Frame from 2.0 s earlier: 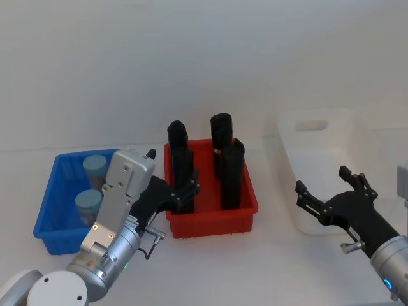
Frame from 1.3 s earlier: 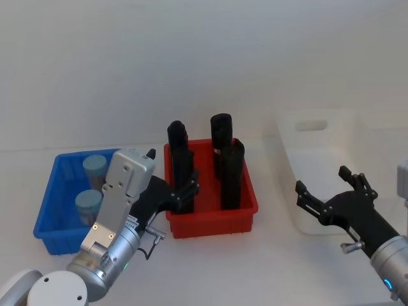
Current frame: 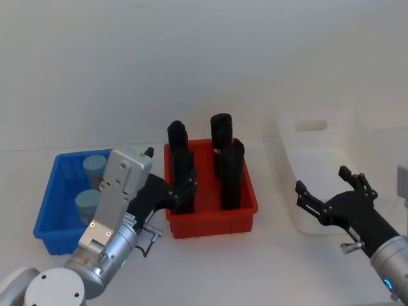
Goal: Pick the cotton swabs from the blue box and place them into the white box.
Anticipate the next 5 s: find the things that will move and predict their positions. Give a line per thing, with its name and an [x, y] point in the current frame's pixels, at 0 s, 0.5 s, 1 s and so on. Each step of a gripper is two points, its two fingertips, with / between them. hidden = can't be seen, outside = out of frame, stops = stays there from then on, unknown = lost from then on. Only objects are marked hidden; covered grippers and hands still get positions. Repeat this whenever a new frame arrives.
cotton swab jar with blue lid: [91, 208] hidden hidden hidden [91, 208] [91, 208] [91, 208] [93, 207] [96, 205] [101, 190] [116, 172]
robot's left gripper: [150, 153]/[191, 172] [134, 150]/[174, 167] [103, 155]/[143, 168] [83, 167]/[121, 175] [72, 183]/[110, 188] [69, 190]/[105, 195] [69, 193]/[105, 198] [74, 195]/[105, 199] [83, 193]/[105, 197] [87, 173]/[110, 179] [96, 146]/[119, 154]

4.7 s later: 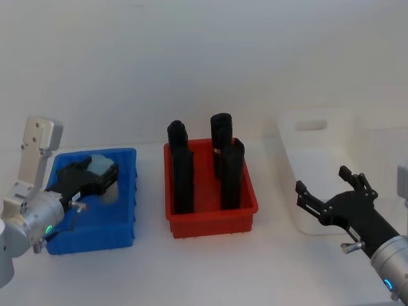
cotton swab jar with blue lid: [103, 181] [124, 165] [145, 150] [173, 145] [183, 145] [186, 145] stops
robot's left gripper: [90, 162]/[113, 168] [102, 138]/[125, 146] [131, 124]/[152, 134] [163, 119]/[183, 131] [175, 117]/[193, 131] [178, 117]/[196, 130] stops
robot's right gripper: [299, 185]/[340, 170] [299, 185]/[340, 170] [299, 185]/[340, 170] [299, 185]/[340, 170] [292, 186]/[333, 170] [256, 195]/[294, 171] [215, 196]/[250, 164] [204, 182]/[239, 149] [197, 173]/[231, 141] [184, 171]/[217, 140] [174, 170]/[204, 141]

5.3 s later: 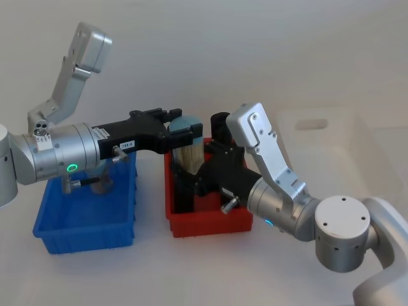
cotton swab jar with blue lid: [187, 145] [181, 145] [184, 144] [209, 138] [264, 128] [324, 130] [338, 153] [344, 179] [358, 200] stops
robot's left gripper: [179, 117]/[197, 130] [177, 115]/[200, 132] [174, 114]/[202, 134] [174, 114]/[202, 134] [174, 114]/[202, 134] [174, 114]/[202, 134] [174, 114]/[202, 134] [174, 114]/[202, 134] [174, 114]/[202, 134] [174, 114]/[202, 135] [171, 122]/[201, 144]
robot's right gripper: [171, 165]/[193, 144] [165, 164]/[185, 145] [166, 164]/[187, 144] [192, 155]/[214, 137] [248, 141]/[273, 126] [311, 142]/[337, 133] [333, 154]/[359, 147] [326, 158]/[357, 151] [324, 153]/[362, 144] [330, 144]/[369, 135] [324, 153]/[364, 143]

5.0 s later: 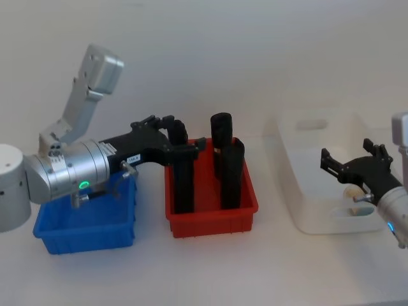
robot's left gripper: [171, 122]/[201, 144] [166, 134]/[200, 156] [161, 143]/[198, 165] [155, 152]/[195, 172] [153, 155]/[194, 174] stops
robot's right gripper: [324, 153]/[364, 143] [311, 169]/[351, 157] [299, 184]/[341, 169] [298, 185]/[340, 170] [299, 185]/[340, 170] [294, 183]/[334, 167] [274, 180]/[310, 161] [251, 174]/[283, 154] [229, 169]/[259, 148] [216, 171]/[243, 150] [209, 168]/[228, 152]

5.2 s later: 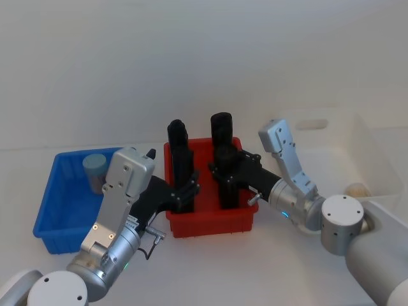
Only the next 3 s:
black cylindrical roll: [228, 177] [230, 159] [256, 135] [290, 119] [321, 141] [329, 182] [334, 187]
robot's right gripper: [209, 165]/[224, 152] [214, 144]/[227, 134] [232, 117]/[247, 108] [276, 97]/[294, 89] [317, 100]/[336, 93] [319, 111]/[356, 98] [319, 114]/[362, 100]

